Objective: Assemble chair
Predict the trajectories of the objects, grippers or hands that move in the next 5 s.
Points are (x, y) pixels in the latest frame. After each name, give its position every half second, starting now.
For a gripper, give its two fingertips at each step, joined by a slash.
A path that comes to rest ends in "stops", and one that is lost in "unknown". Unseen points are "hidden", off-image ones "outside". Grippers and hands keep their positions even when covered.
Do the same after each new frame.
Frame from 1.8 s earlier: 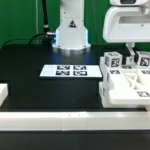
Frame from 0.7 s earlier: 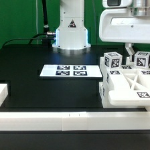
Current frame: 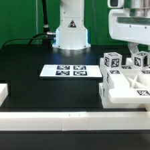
gripper: (139, 61)/(148, 63) (136, 60)/outside (132, 60)/outside (129, 61)/outside (130, 62)/outside (137, 61)/(149, 61) (137, 61)/(149, 62) (138, 61)/(149, 62) (136, 59)/outside (130, 60)/outside (129, 62)/outside

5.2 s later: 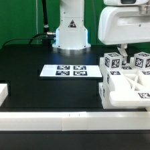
gripper: (129, 62)/outside (130, 63)/outside (136, 62)/(146, 61) (135, 62)/(147, 61) (136, 61)/(149, 62) (137, 61)/(149, 63) (134, 60)/outside (130, 61)/outside (131, 62)/outside (131, 63)/outside (132, 63)/outside

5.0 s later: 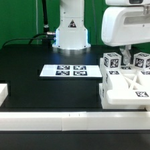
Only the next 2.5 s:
white tagged chair nut: (142, 61) (143, 61) (143, 61) (140, 61) (134, 62) (133, 62)
white chair assembly: (130, 84) (130, 84) (129, 84) (124, 83) (114, 82) (114, 83)
gripper: (132, 63)/outside (138, 62)/(147, 61) (136, 62)/(148, 61) (132, 62)/(145, 62) (128, 62)/(143, 63) (123, 50)/outside

